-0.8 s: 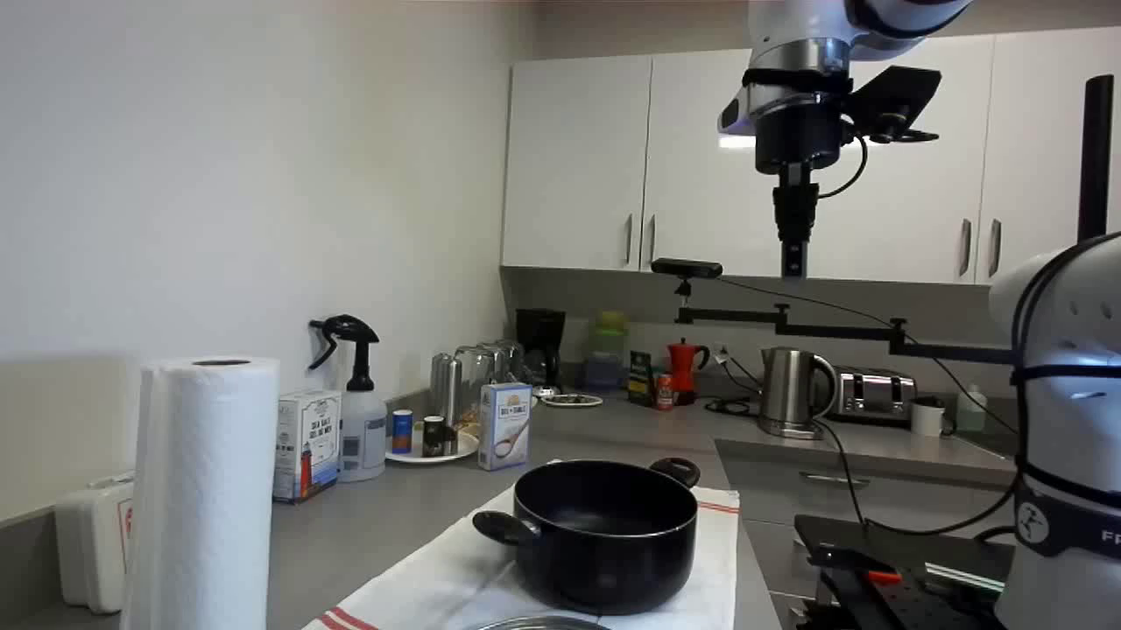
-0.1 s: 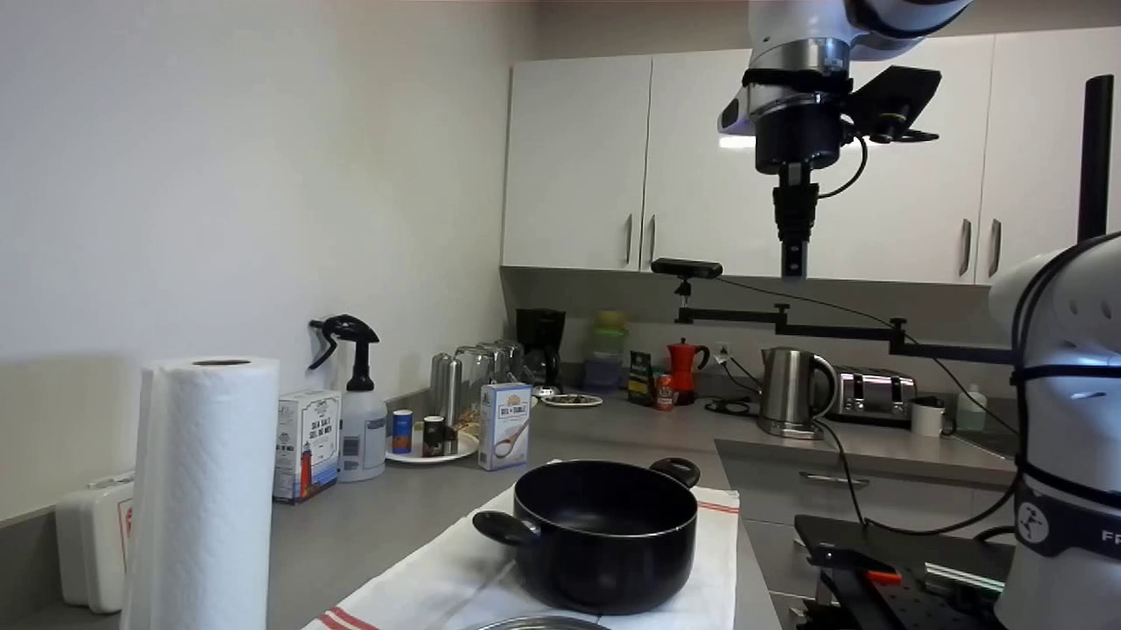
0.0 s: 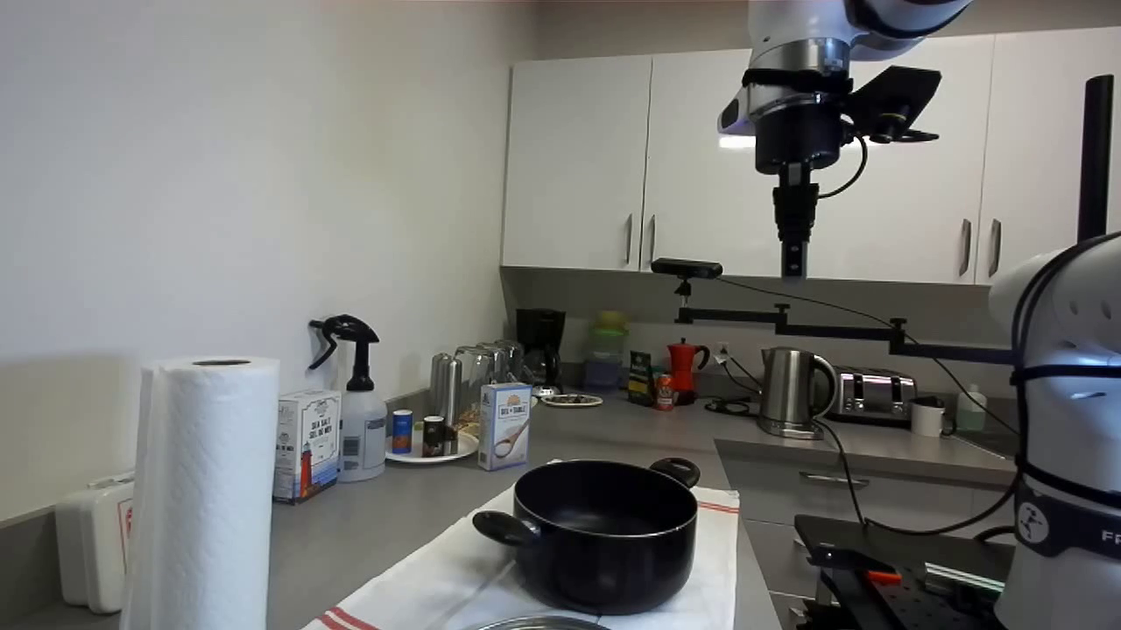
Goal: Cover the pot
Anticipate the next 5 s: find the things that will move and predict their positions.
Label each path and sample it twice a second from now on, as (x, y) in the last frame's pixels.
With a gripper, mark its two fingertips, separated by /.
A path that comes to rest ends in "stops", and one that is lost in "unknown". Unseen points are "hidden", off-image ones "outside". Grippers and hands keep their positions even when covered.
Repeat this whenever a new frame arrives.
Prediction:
glass pot lid: (540, 626) (540, 626) (540, 626) (540, 626) (540, 626) (540, 626) (540, 626) (540, 626) (542, 626) (548, 625) (563, 601)
gripper: (791, 281)/(788, 284) (765, 305)/(765, 312) (717, 379)/(726, 400) (656, 478)/(665, 522) (602, 560)/(606, 624) (575, 612)/outside outside outside outside outside (585, 591)/outside

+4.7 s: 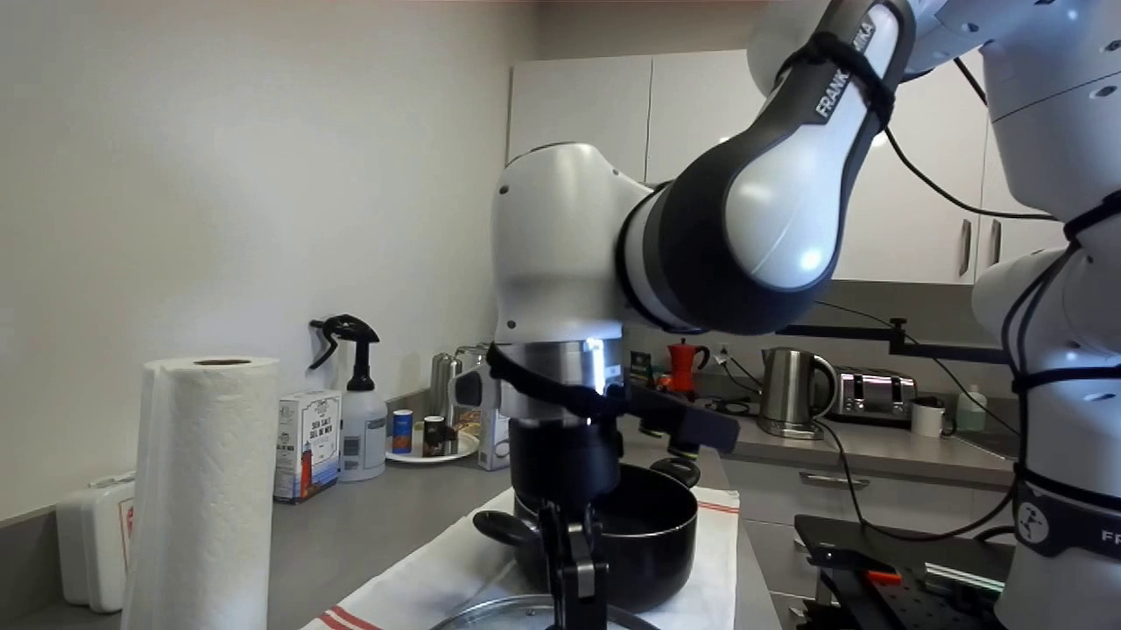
glass pot lid: (550, 625) (575, 580) (599, 535) (609, 507) (617, 483) (621, 466) (608, 477) (600, 484) (600, 487) stops
gripper: outside (597, 543)/(610, 577) (606, 475)/(611, 497) (615, 447)/(610, 461) (628, 432)/(617, 441) (631, 432)/(619, 440) (619, 445)/(606, 454) (611, 453)/(598, 462) (609, 455)/(596, 464) (610, 456)/(596, 465) (616, 462)/(603, 470)

